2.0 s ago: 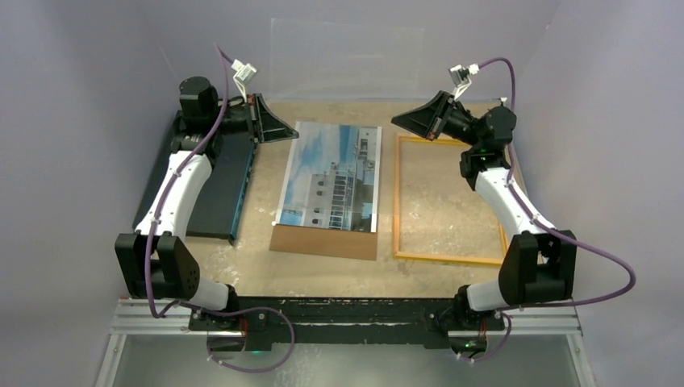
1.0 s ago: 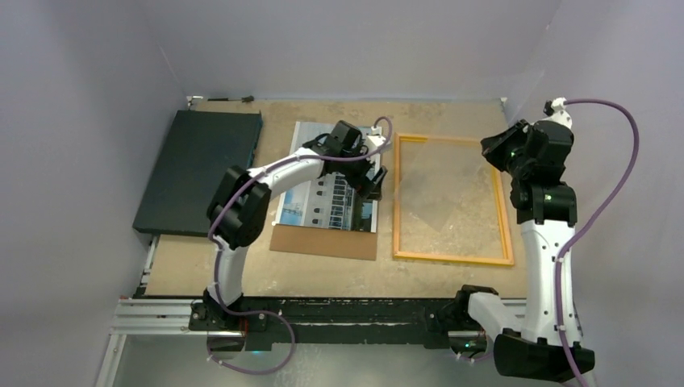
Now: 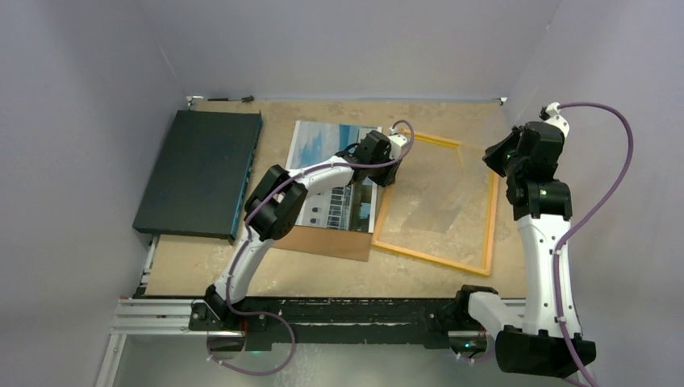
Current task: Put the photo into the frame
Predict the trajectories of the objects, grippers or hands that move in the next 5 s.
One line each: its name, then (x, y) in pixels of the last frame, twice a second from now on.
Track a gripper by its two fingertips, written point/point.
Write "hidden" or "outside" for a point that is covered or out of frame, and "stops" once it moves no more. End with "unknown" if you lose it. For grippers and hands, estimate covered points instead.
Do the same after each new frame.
clear glazing sheet: (470, 171) (450, 166) (432, 150) (423, 134) (414, 142) (408, 146) (406, 149) (410, 165) (413, 180) stops
yellow wooden picture frame: (439, 199) (421, 198) stops
photo of a white building and blue sky: (332, 175) (320, 172) (319, 170) (317, 170) (310, 171) stops
brown backing board: (325, 195) (311, 192) (309, 190) (307, 190) (302, 190) stops
robot's left gripper: (388, 178)/(391, 181) (367, 174)/(371, 176) (362, 176)/(366, 177) (361, 176)/(365, 175) (361, 176)/(368, 174) (335, 158)/(346, 155) (294, 133)/(314, 132) (275, 143)/(296, 148) (255, 150)/(277, 160) (243, 152)/(268, 162) (216, 143)/(247, 147)
robot's right gripper: (491, 149)/(491, 149) (469, 143)/(469, 143) (453, 131)/(453, 131) (444, 113)/(444, 113) (430, 134)/(430, 134) (431, 139)/(431, 139) (428, 140)/(428, 140) (441, 158)/(441, 158) (446, 177)/(446, 177) (450, 175)/(450, 175) (453, 177)/(453, 177)

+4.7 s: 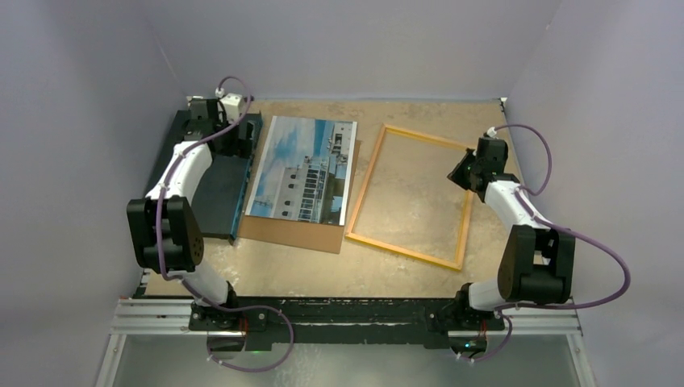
clear glazing sheet: (415, 181) (416, 182) (417, 183) (416, 182) (416, 182) (416, 184) (415, 184) (413, 182) (409, 172) (407, 164) (407, 161)
robot's left gripper: (222, 145)/(252, 151) (221, 144)/(252, 148) (229, 147)/(258, 151) (252, 155)/(278, 162) (313, 173)/(330, 184) (350, 185)/(357, 190) (359, 190)/(359, 190) stops
robot's right gripper: (451, 176)/(451, 176) (454, 177)/(454, 177) (455, 178)/(455, 178) (454, 173)/(454, 173) (452, 174)/(452, 174) (453, 175)/(453, 175) (451, 176)/(451, 176) (447, 174)/(447, 174) (440, 159)/(440, 159) (438, 149)/(438, 149) (436, 146)/(436, 146)

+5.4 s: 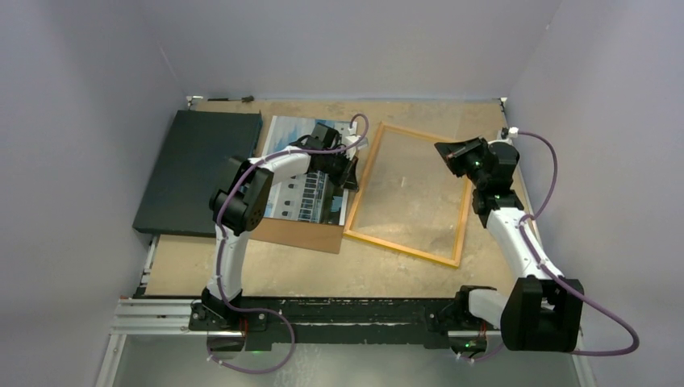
clear glazing sheet: (409, 163) (411, 165) (411, 164) (411, 164) (411, 164) (410, 168) (409, 173) (410, 181) (411, 185) stops
robot's right gripper: (436, 144)/(436, 144) (439, 148)/(439, 148) (437, 147)/(437, 147) (439, 148)/(439, 148) (437, 146)/(437, 146) (440, 153)/(442, 154) (436, 154)/(445, 161) (436, 161)/(448, 170) (432, 165)/(444, 175) (427, 166)/(446, 180) (426, 168)/(451, 180)

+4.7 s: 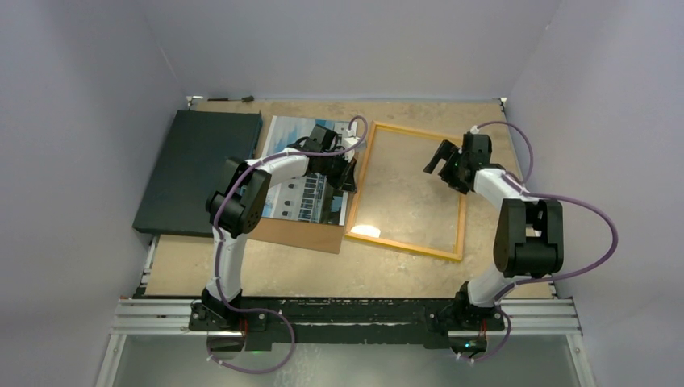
robot's right gripper: (425, 170)/(448, 184) (425, 170)/(451, 180) (424, 176)/(451, 184) (424, 177)/(452, 184) (423, 180)/(450, 188) (424, 179)/(451, 188) (426, 179)/(452, 189) (433, 179)/(459, 190) (433, 179)/(458, 190) (436, 180)/(462, 191) (440, 175)/(466, 189)

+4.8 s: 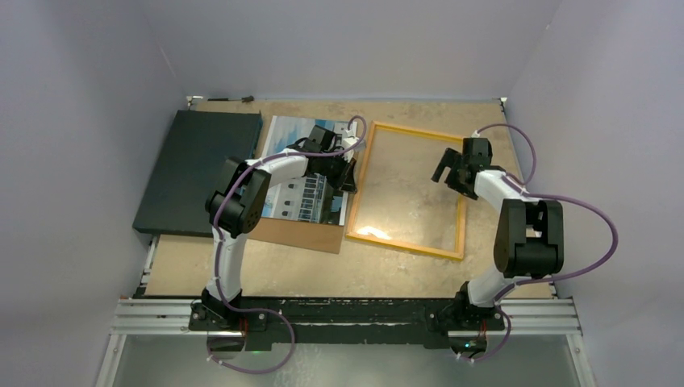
robot's left gripper: (357, 191)/(357, 192) (357, 191)/(357, 192) (357, 191)/(357, 192) (360, 194)/(360, 195) (360, 196)/(361, 197) (358, 197)/(358, 197) (361, 199)/(362, 199) (361, 199)/(361, 199) (307, 146)/(309, 146) (268, 169)/(269, 169) (269, 179)/(270, 179)
robot's right gripper: (436, 179)/(462, 191) (446, 175)/(471, 190) (440, 175)/(463, 191) (436, 175)/(459, 190) (407, 166)/(428, 174) (381, 186)/(395, 188) (384, 190)/(397, 193) (392, 188)/(408, 192) (341, 155)/(364, 158) (325, 139)/(349, 143) (338, 128)/(360, 134)

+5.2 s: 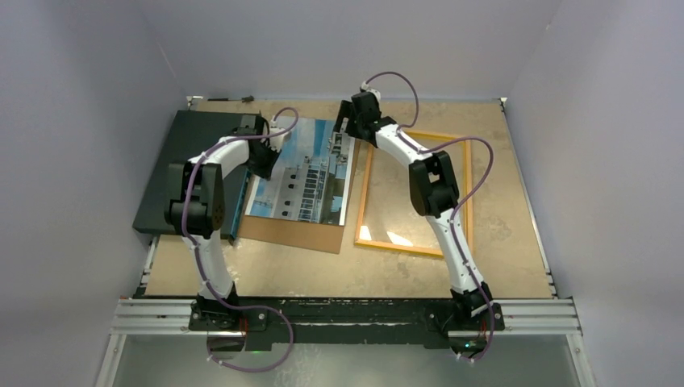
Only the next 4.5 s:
photo of a white building and blue sky: (305, 170) (303, 169) (303, 168) (300, 168) (304, 163) (312, 153) (314, 148) (315, 142) (318, 151) (339, 170)
robot's left gripper: (269, 178)/(270, 179) (270, 178)/(270, 178) (271, 177)/(271, 177) (272, 176)/(273, 177) (287, 145)/(301, 154) (322, 145)/(345, 159) (328, 146)/(347, 156) (330, 156)/(331, 157) (329, 142)/(330, 142) (377, 96)/(378, 97)
robot's right gripper: (337, 128)/(359, 134) (334, 122)/(354, 129) (330, 125)/(344, 134) (334, 125)/(337, 126) (339, 127)/(339, 127) (342, 96)/(342, 96) (345, 103)/(345, 103) (345, 106)/(345, 106) (353, 97)/(371, 114) (445, 67)/(463, 89)

